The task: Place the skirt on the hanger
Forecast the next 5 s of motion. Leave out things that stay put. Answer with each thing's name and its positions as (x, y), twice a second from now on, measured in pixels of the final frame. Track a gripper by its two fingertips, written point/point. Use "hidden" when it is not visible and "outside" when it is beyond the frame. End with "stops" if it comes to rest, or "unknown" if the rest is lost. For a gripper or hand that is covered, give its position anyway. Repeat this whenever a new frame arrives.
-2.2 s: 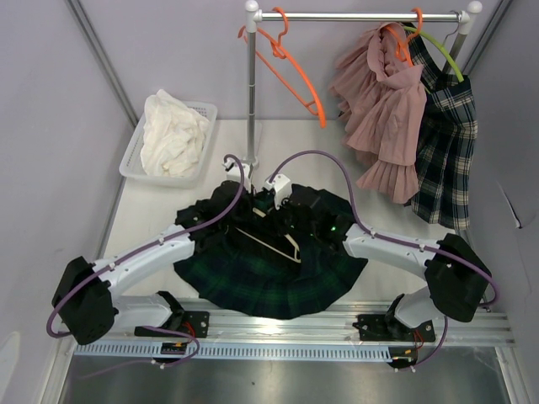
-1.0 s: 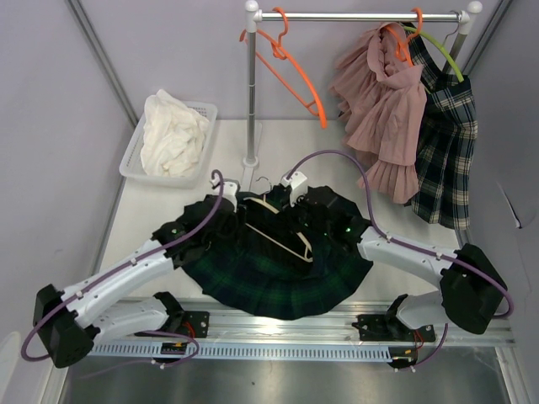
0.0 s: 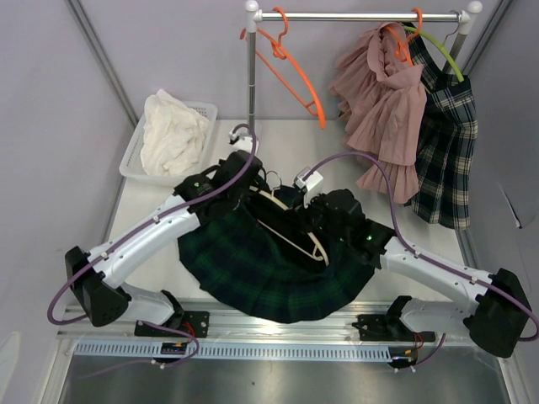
green plaid skirt: (275, 252) (264, 249) (267, 251) (269, 248) (279, 244) (297, 240) (314, 236) (328, 236) (339, 233) (358, 240) (358, 200)
cream hanger: (286, 221) (280, 220) (281, 216) (281, 213) (292, 208) (310, 202) (328, 196) (344, 195) (362, 188) (375, 192) (373, 154)
robot's left gripper: (236, 184)/(236, 184) (210, 171)/(210, 171) (211, 178)/(211, 178) (216, 153)/(216, 153) (223, 148)/(223, 148) (237, 133)/(247, 135) (249, 127)/(264, 130) (267, 122)/(286, 128) (262, 116)/(283, 122) (237, 100)/(261, 108) (239, 111)/(262, 118)
robot's right gripper: (285, 211)/(287, 210) (286, 211)/(287, 210) (285, 208)/(286, 207) (281, 206)/(282, 204) (286, 192)/(288, 191) (314, 183)/(316, 181) (333, 185)/(335, 184) (342, 191)/(344, 190) (364, 177)/(366, 176) (379, 179)/(381, 179) (385, 158)/(387, 158)

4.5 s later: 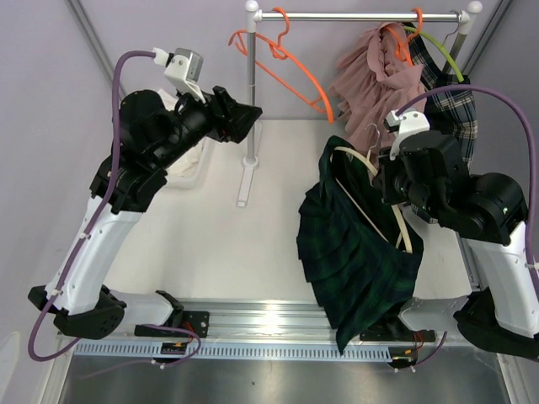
green plaid skirt: (360, 241) (358, 196) (354, 152) (341, 114) (343, 107) (350, 116) (356, 126) (354, 125) stops
cream hanger: (376, 193) (372, 150) (370, 108) (370, 72) (368, 66) (372, 71) (375, 75) stops
orange hanger: (285, 67) (281, 70) (278, 72) (275, 70) (274, 69) (274, 68) (273, 68) (274, 71) (277, 73) (282, 73) (285, 71)
robot's left gripper: (237, 101)/(261, 108) (239, 111)/(262, 118) (232, 115)/(255, 123) (230, 121)/(253, 130) (232, 124)/(254, 133) (233, 125)/(255, 134) (224, 123)/(250, 131) (173, 116)/(207, 112) (162, 143)/(187, 133) (165, 134)/(188, 125) (167, 149)/(187, 142)
robot's right gripper: (379, 179)/(381, 179) (385, 155)/(387, 155) (378, 95)/(380, 95) (378, 57)/(380, 56) (375, 55)/(377, 55) (375, 64)/(378, 64) (375, 54)/(403, 57) (379, 91)/(407, 96) (367, 173)/(390, 173) (357, 196)/(378, 194) (348, 195)/(369, 195)

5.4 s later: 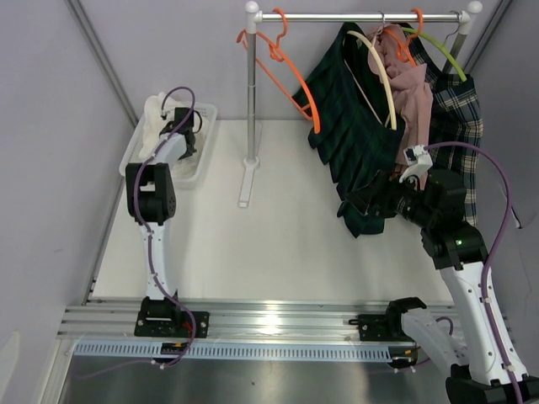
white skirt: (173, 137) (172, 142) (189, 151) (226, 174) (255, 203) (269, 234) (275, 248) stops
robot's left gripper: (181, 158)/(181, 158) (179, 149)/(179, 149) (186, 120)/(186, 120) (221, 118)/(221, 118) (272, 167)/(272, 167) (270, 209)/(270, 209) (261, 229)/(261, 229) (239, 236)/(259, 238) (239, 223)/(260, 225) (240, 216)/(261, 219) (242, 207)/(263, 212)
robot's right gripper: (348, 195)/(368, 194) (349, 196)/(368, 194) (348, 194)/(367, 192) (342, 195)/(360, 191) (325, 210)/(342, 206) (307, 246)/(319, 245) (301, 253)/(316, 252) (304, 252)/(319, 252) (305, 249)/(320, 248) (295, 217)/(313, 215) (291, 124)/(317, 126)

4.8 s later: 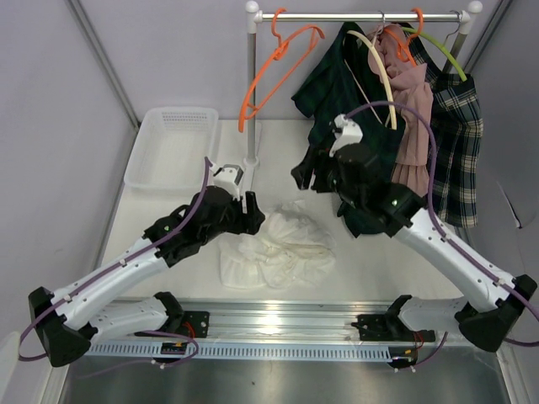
orange hanger: (277, 69) (277, 67) (280, 60) (279, 61) (277, 71) (287, 70) (301, 63) (310, 65) (319, 116) (334, 204) (340, 249)
robot's left gripper: (241, 212)/(263, 216) (227, 184)/(246, 185) (196, 114)/(207, 109) (230, 113)/(243, 108) (250, 121)/(261, 118) (258, 122)/(270, 119) (250, 117)/(263, 115) (245, 128)/(262, 127) (234, 154)/(250, 154) (246, 223)/(261, 226) (241, 229)/(257, 233)
robot's right gripper: (293, 171)/(314, 171) (279, 97)/(307, 98) (283, 87)/(311, 88) (274, 88)/(302, 87) (254, 74)/(285, 70) (286, 80)/(288, 80) (289, 78)/(291, 78) (307, 72)/(309, 72) (317, 126)/(319, 125) (342, 231)/(343, 230) (350, 262)/(351, 261)

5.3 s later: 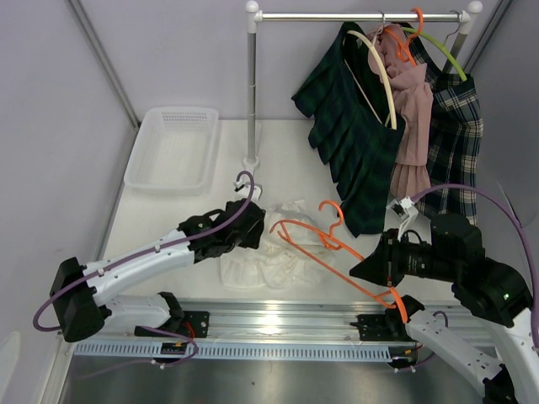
orange hanger: (340, 258) (333, 259) (326, 260) (316, 258) (304, 255) (292, 252) (286, 251) (285, 251) (283, 251) (281, 250) (275, 245)
robot's left gripper: (242, 230)/(258, 234) (247, 231)/(255, 233) (252, 233)/(252, 233) (253, 234)/(253, 234) (254, 230)/(254, 230) (259, 231)/(259, 231) (258, 234)/(265, 237) (260, 233)/(274, 241) (267, 226)/(282, 233) (277, 229)/(278, 229) (271, 227)/(271, 227)
robot's right gripper: (350, 270)/(351, 269) (342, 277)/(343, 276) (334, 271)/(334, 270) (326, 272)/(327, 272) (310, 268)/(311, 267) (300, 263)/(301, 262) (296, 263)/(297, 262) (295, 262)/(296, 261) (293, 263)/(294, 262) (292, 261)/(293, 260) (295, 262)/(306, 256)

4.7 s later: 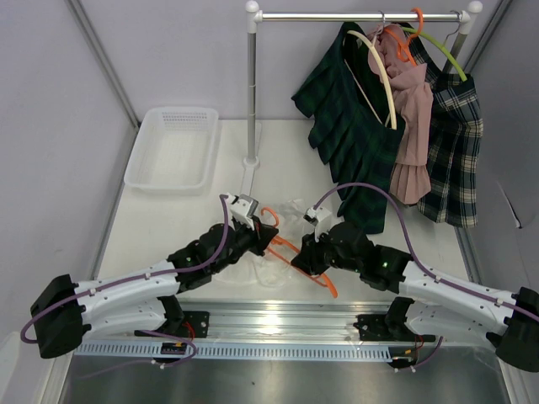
white skirt: (270, 246) (267, 246) (260, 251) (258, 250) (257, 250) (257, 250) (257, 250) (257, 245) (258, 242) stops
orange hanger: (280, 248) (271, 243) (264, 238) (263, 241) (263, 242) (264, 242) (264, 241) (256, 233) (251, 224) stops
robot's left gripper: (276, 228)/(276, 228) (267, 225)/(267, 225) (263, 223)/(263, 223) (262, 223)/(262, 223) (260, 224)/(260, 224) (260, 224)/(260, 224) (259, 224)/(259, 224) (252, 216)/(252, 216) (244, 207)/(244, 207) (239, 209)/(239, 209) (238, 211)/(238, 211)
robot's right gripper: (292, 261)/(297, 258) (298, 260)/(315, 252) (317, 244)/(334, 243) (318, 240)/(331, 239) (303, 248)/(314, 248) (297, 245)/(307, 244) (303, 244)/(305, 244) (313, 242)/(313, 242) (322, 247)/(322, 247) (324, 241)/(324, 241) (325, 236)/(325, 236)

